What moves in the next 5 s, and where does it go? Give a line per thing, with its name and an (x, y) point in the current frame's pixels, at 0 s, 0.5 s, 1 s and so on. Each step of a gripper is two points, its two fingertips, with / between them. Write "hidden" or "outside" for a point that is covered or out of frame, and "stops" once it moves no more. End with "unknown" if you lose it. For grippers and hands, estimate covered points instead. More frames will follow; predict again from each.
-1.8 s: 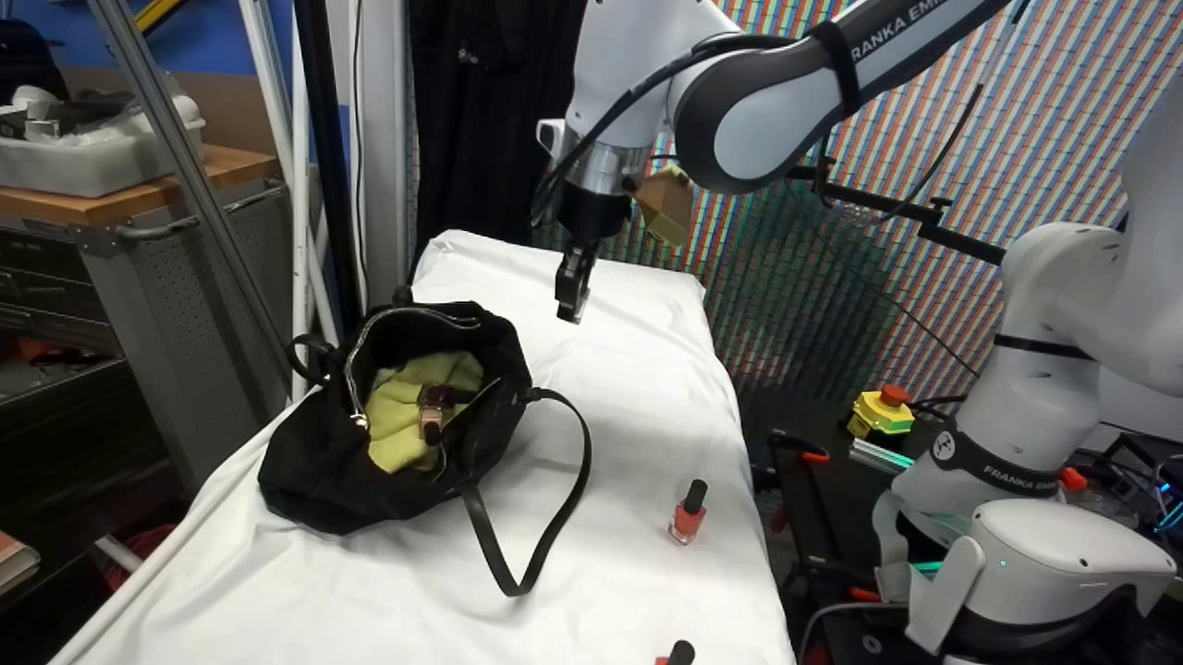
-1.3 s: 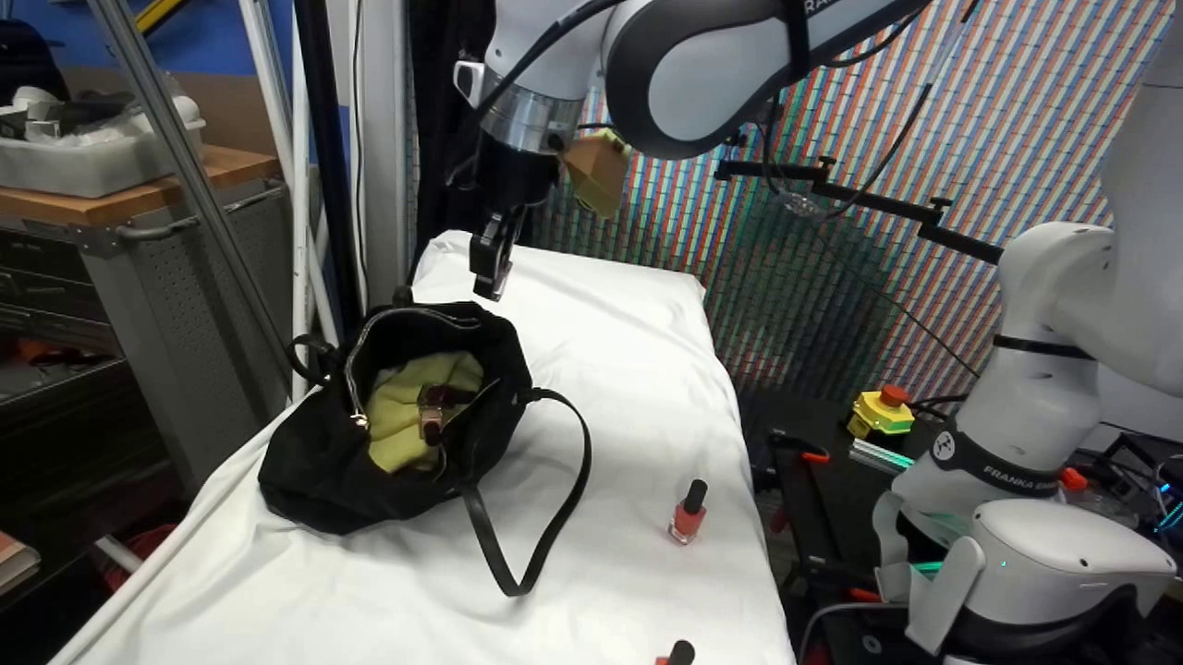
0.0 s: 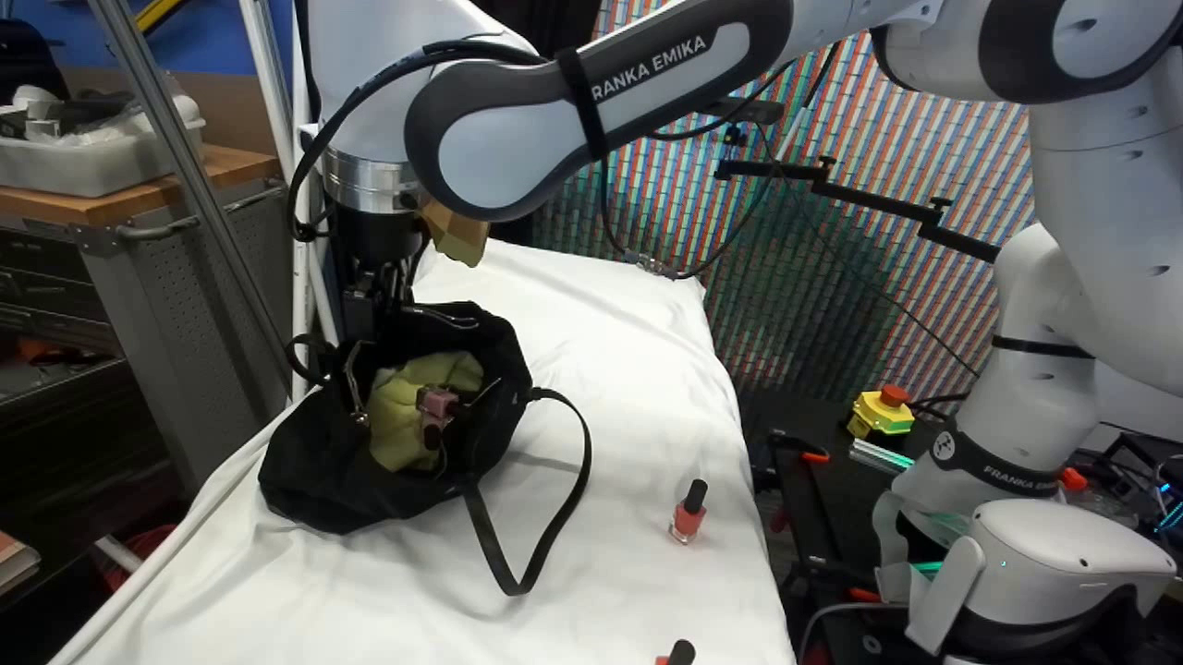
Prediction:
gripper: (391, 307)/(374, 349) (402, 296)/(381, 346) (477, 295)/(459, 341) (570, 331)/(557, 377) (626, 391)/(609, 439) (658, 435)/(636, 481) (681, 454)/(650, 497) (707, 479)/(664, 521) (716, 493)/(670, 534) (695, 487)/(655, 529) (684, 482)/(643, 520)

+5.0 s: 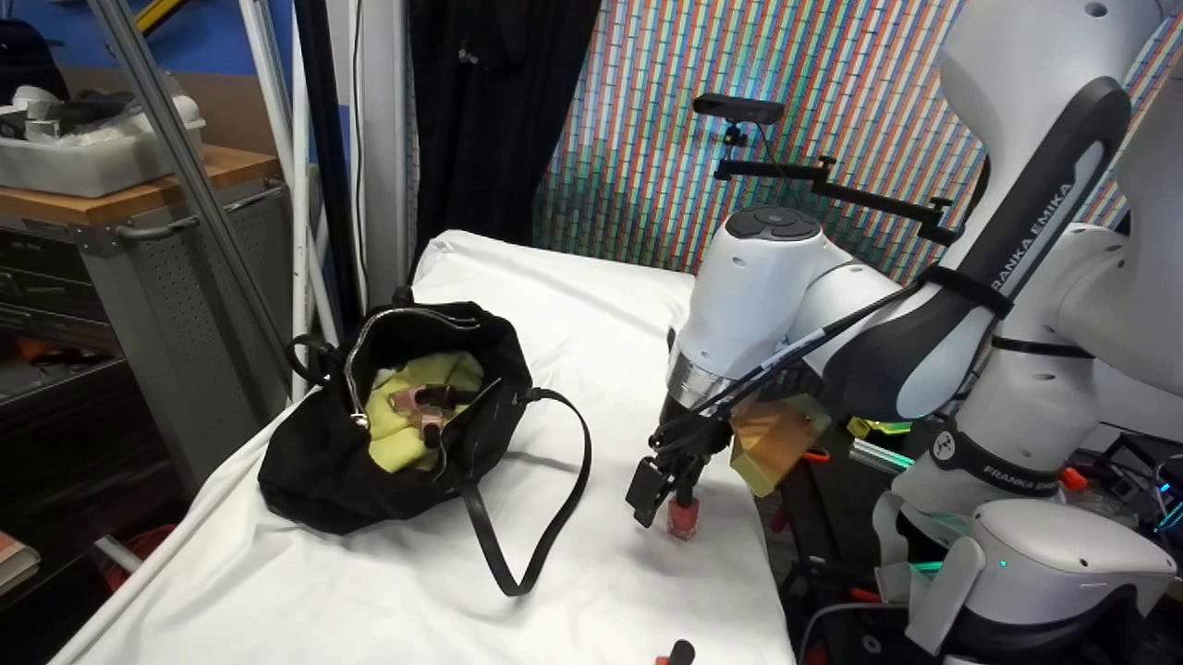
coral red nail polish bottle: (682, 510) (687, 512) (692, 515) (691, 515) (691, 515) (691, 515) (691, 515) (691, 515) (691, 515) (692, 504) (663, 462)
gripper: (684, 482)/(643, 520) (693, 499)/(657, 544) (707, 503)/(673, 551) (697, 481)/(664, 528) (696, 478)/(665, 526) (701, 486)/(671, 537) (701, 495)/(670, 545) (698, 498)/(667, 547) (691, 513)/(673, 542) (695, 514)/(682, 536) (670, 458)/(659, 481)

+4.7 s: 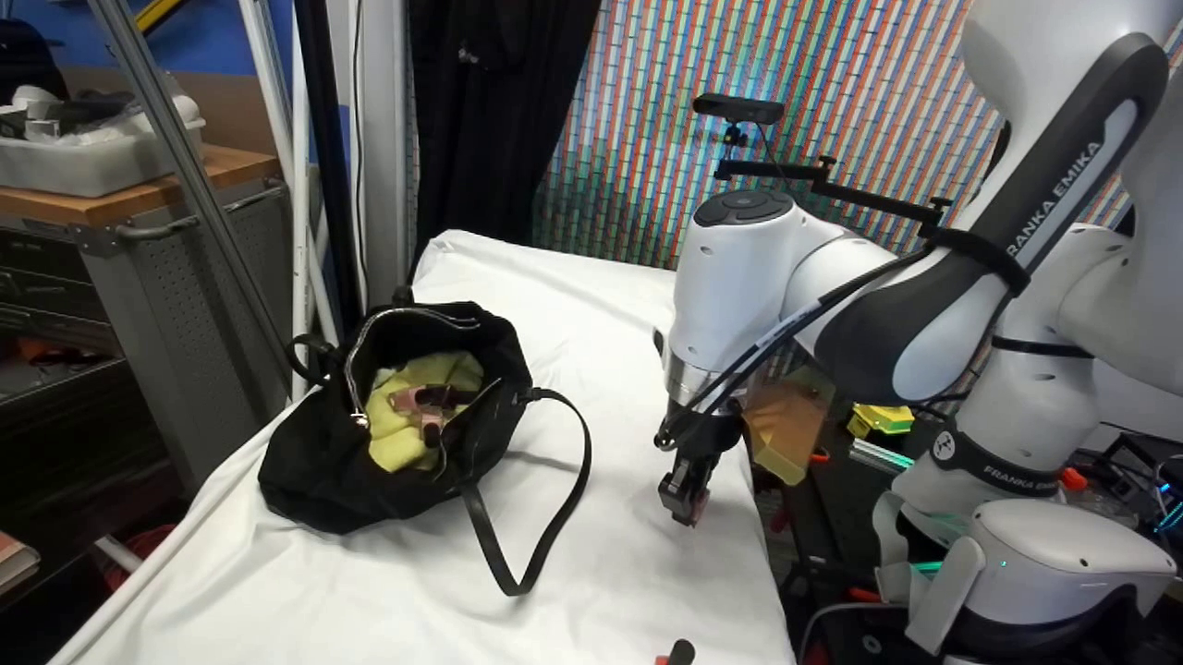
coral red nail polish bottle: (693, 495) (637, 432) (580, 369) (511, 351) (436, 355) (398, 368) (382, 404) (377, 423) stops
gripper: (692, 498)/(680, 520) (643, 419)/(631, 441) (582, 372)/(569, 394) (511, 357)/(495, 378) (435, 356)/(413, 375) (403, 356)/(377, 372) (417, 348)/(362, 379) (462, 383)/(404, 428) (551, 435)/(501, 493) (610, 510)/(573, 593) (632, 558)/(615, 658)

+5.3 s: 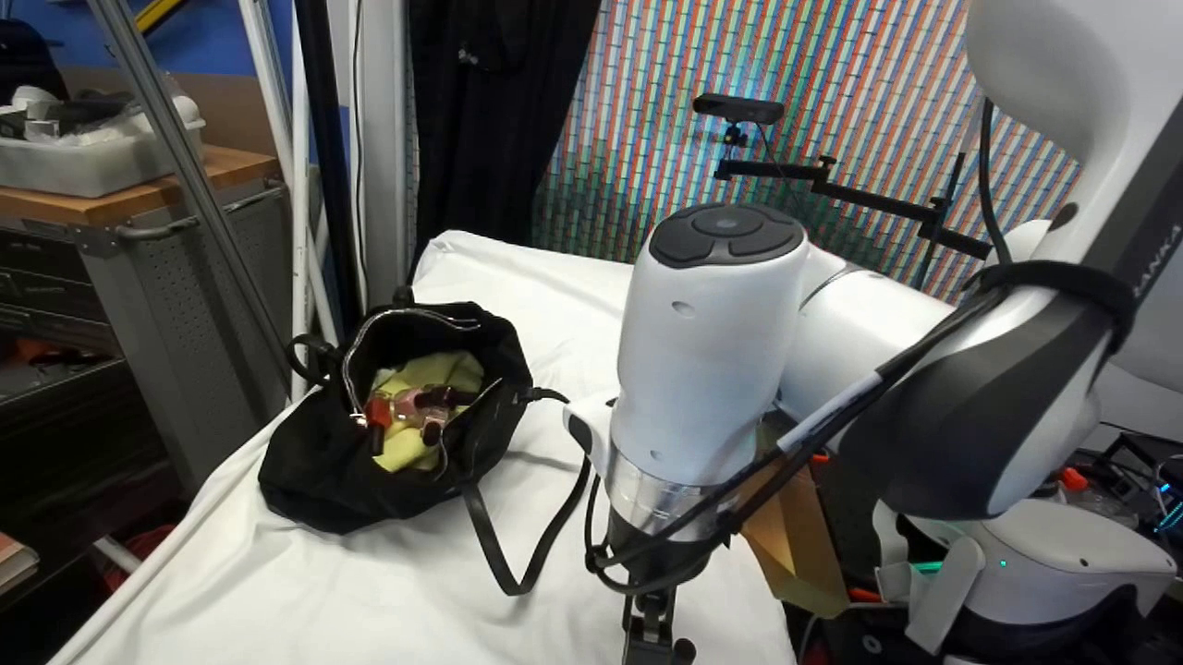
gripper: (641, 577)/outside (655, 601)/outside (652, 611)/outside (641, 605)/outside (633, 588)/outside (644, 590)/outside (642, 578)/outside (630, 591)/outside (629, 589)/outside (633, 574)/outside (645, 586)/outside

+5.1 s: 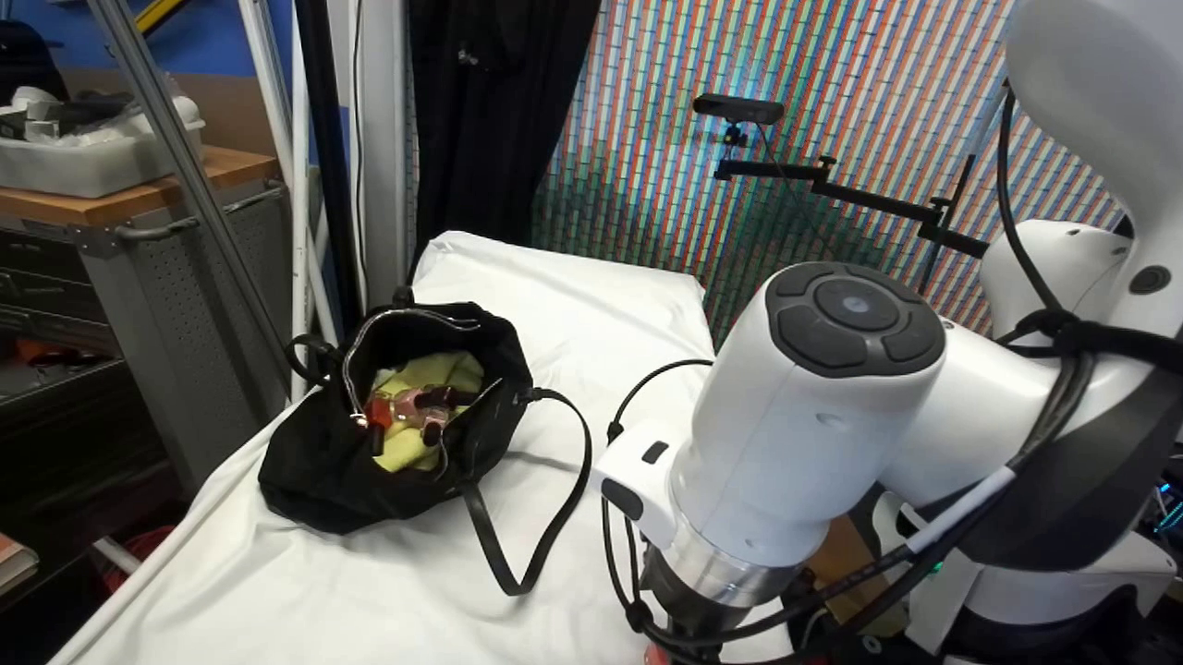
orange-red nail polish bottle: (660, 661) (660, 661) (660, 661) (660, 661) (657, 660) (653, 655) (603, 573) (542, 472) (481, 371) (422, 331) (419, 352)
gripper: (647, 589)/outside (654, 596)/outside (660, 596)/outside (655, 593)/outside (656, 609)/outside (657, 625)/outside (632, 581)/(638, 623) (578, 482)/(572, 516) (492, 366)/(477, 390) (436, 323)/(420, 343) (418, 308)/(388, 342)

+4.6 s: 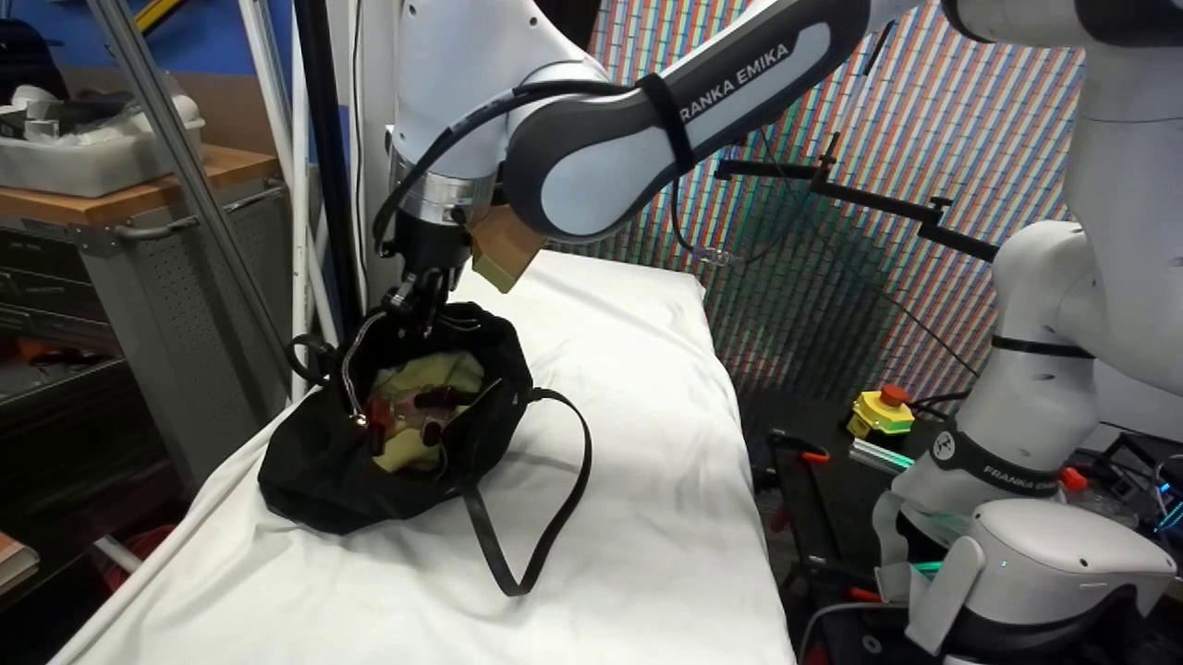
pink nail polish bottle: (422, 401) (415, 414) (408, 427) hidden hidden hidden hidden hidden (408, 427) stops
orange-red nail polish bottle: (410, 323) (421, 359) (433, 395) hidden hidden hidden hidden hidden (433, 395) stops
gripper: (429, 321)/(413, 340) (417, 307)/(383, 344) (417, 303)/(379, 349) (413, 344)/(376, 403) (438, 420)/(403, 500) (471, 489)/(437, 588) (508, 579)/outside (494, 638)/outside outside outside outside

